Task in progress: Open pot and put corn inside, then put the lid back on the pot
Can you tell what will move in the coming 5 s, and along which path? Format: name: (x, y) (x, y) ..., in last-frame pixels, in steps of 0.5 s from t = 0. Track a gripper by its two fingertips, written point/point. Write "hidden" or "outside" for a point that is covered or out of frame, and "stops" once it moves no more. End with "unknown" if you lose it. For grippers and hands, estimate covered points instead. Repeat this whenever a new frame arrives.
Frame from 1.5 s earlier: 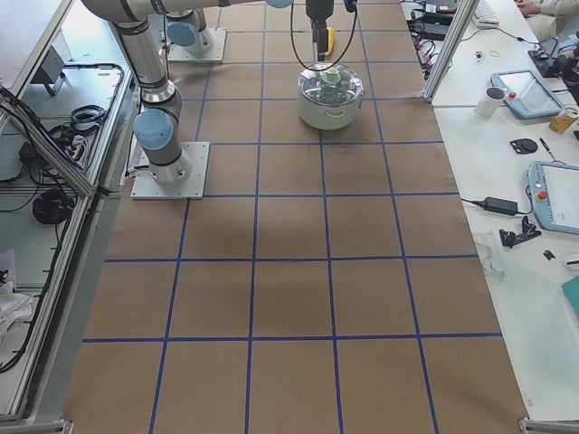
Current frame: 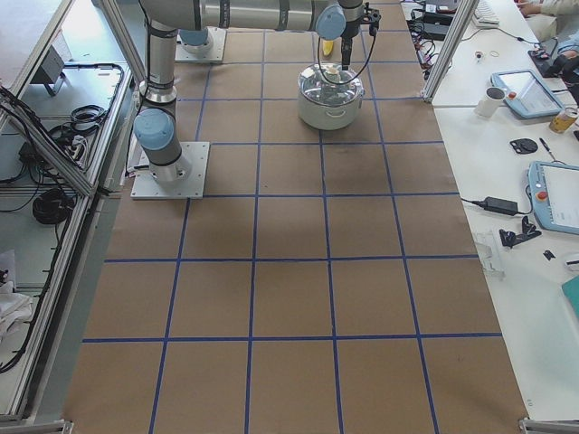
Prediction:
glass pot lid: (331, 83) (331, 83) (331, 83) (331, 83) (331, 83) (332, 82) (334, 80) (336, 83) (334, 105) (331, 127) (330, 137)
yellow corn cob: (328, 42) (328, 42) (328, 42) hidden hidden hidden hidden hidden hidden (335, 60) hidden
robot's left gripper: outside (321, 18)/(338, 22) (322, 32)/(339, 37) (325, 37)/(342, 41) (324, 42)/(341, 45) (327, 45)/(336, 47) (332, 33)/(341, 34) (337, 28)/(344, 28) (345, 41)/(352, 39) (339, 55)/(347, 53) (330, 70)/(339, 69)
robot's right gripper: (346, 52)/(345, 70) (341, 66)/(338, 82) (338, 68)/(335, 84) (336, 68)/(333, 83) (333, 72)/(332, 83) (333, 73)/(333, 81) (337, 65)/(337, 73) (339, 70)/(341, 80) (335, 103)/(339, 114) (332, 119)/(337, 131) (331, 121)/(337, 133)

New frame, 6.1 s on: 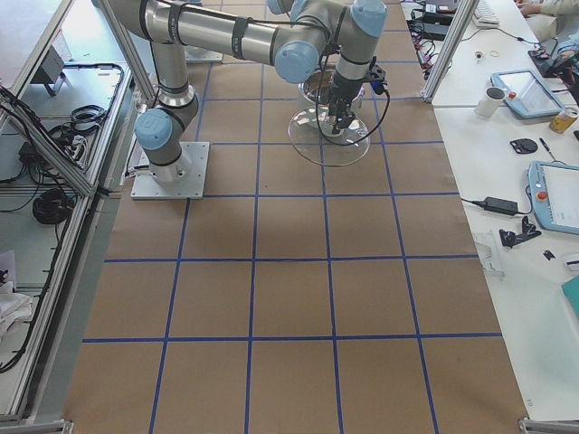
glass pot lid: (329, 137) (332, 119) (336, 101) (338, 85) (336, 82) (334, 80) stops
robot's left gripper: (327, 74)/(349, 68) (332, 64)/(351, 61) (340, 41)/(355, 43) (337, 11)/(348, 16) outside/(332, 4) outside outside stops
robot's right gripper: (331, 121)/(336, 133) (334, 113)/(338, 124) (339, 87)/(342, 98) (342, 72)/(343, 81) (339, 64)/(340, 73) (335, 68)/(336, 77) (335, 70)/(335, 78) stops

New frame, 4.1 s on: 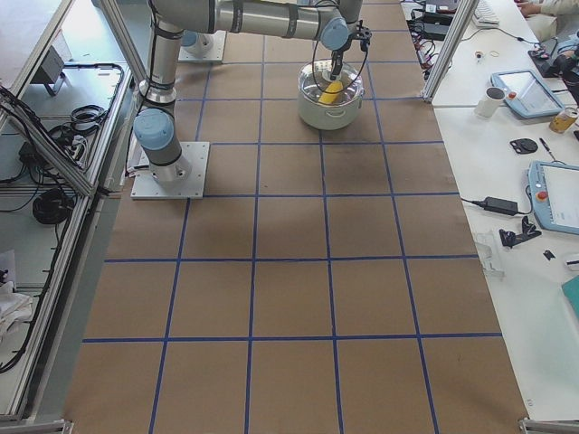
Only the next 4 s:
robot's right gripper: (333, 71)/(333, 80) (332, 72)/(332, 81) (332, 72)/(332, 82) (335, 65)/(334, 80) (339, 53)/(341, 70) (324, 44)/(328, 62) (319, 38)/(324, 55) stops

